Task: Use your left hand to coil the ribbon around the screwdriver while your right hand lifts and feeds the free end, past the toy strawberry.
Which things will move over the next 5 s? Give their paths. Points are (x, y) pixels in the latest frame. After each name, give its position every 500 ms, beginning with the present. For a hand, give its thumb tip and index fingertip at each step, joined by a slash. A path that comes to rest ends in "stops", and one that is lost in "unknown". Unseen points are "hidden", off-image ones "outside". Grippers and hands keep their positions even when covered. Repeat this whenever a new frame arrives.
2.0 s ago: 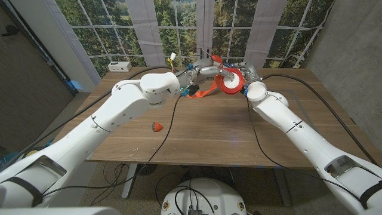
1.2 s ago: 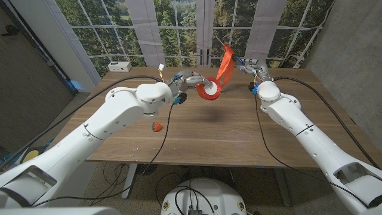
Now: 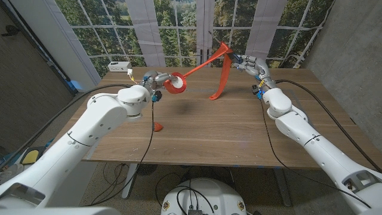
red ribbon spool: (175, 83) (167, 78) (173, 67) (178, 56) (184, 43) (193, 36) (200, 30) (207, 30) (214, 30) (218, 40) (218, 51)
blue and black screwdriver: (228, 51) (218, 51) (211, 58) (204, 65) (202, 73) (201, 76) (202, 78) (206, 78) (210, 77) (215, 73) (219, 68)
left hand: (177, 79)/(171, 76) (168, 75)/(162, 73) (174, 63)/(168, 62) (181, 52)/(174, 50) (186, 39)/(179, 37) (195, 31)/(187, 29) (203, 25)/(195, 24) (210, 24)/(202, 23) (216, 25)/(209, 23) (222, 35)/(215, 30) (221, 47)/(214, 41)
right hand: (232, 65)/(236, 57) (226, 65)/(228, 56) (220, 69)/(220, 60) (215, 74)/(213, 64) (213, 79)/(211, 70) (212, 81)/(210, 72) (214, 84)/(211, 76) (216, 84)/(214, 77) (219, 84)/(217, 77) (223, 80)/(222, 73) (227, 77)/(226, 69)

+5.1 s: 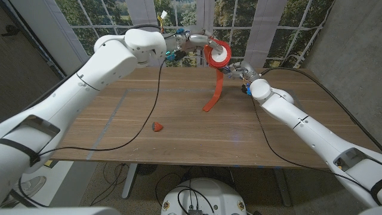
red ribbon spool: (217, 54) (212, 63) (203, 69) (192, 75) (186, 79) (180, 84) (174, 88) (172, 92) (169, 97) (167, 102) (164, 106)
blue and black screwdriver: (220, 67) (223, 61) (226, 57) (229, 56) (228, 61) (226, 68) (224, 75) (223, 83) (221, 91) (220, 97) (223, 100)
left hand: (221, 50)/(214, 44) (215, 59)/(208, 53) (206, 65)/(198, 60) (195, 70)/(188, 66) (188, 75)/(181, 71) (183, 79)/(176, 76) (177, 84)/(170, 81) (175, 88)/(168, 85) (172, 93)/(165, 90) (169, 97)/(163, 94) (166, 102)/(160, 98)
right hand: (228, 76)/(227, 68) (232, 72)/(231, 63) (235, 69)/(234, 61) (238, 68)/(237, 59) (237, 71)/(237, 62) (237, 75)/(235, 67) (236, 79)/(234, 72) (235, 86)/(232, 79) (234, 92)/(230, 87) (234, 97)/(229, 92) (235, 99)/(231, 94)

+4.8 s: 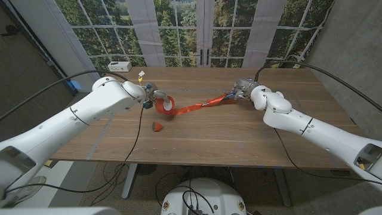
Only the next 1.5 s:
red ribbon spool: (165, 105) (162, 106) (169, 111) (173, 114)
left hand: (168, 102)/(161, 98) (164, 103)/(158, 99) (165, 94)/(167, 93) (165, 89)/(173, 89)

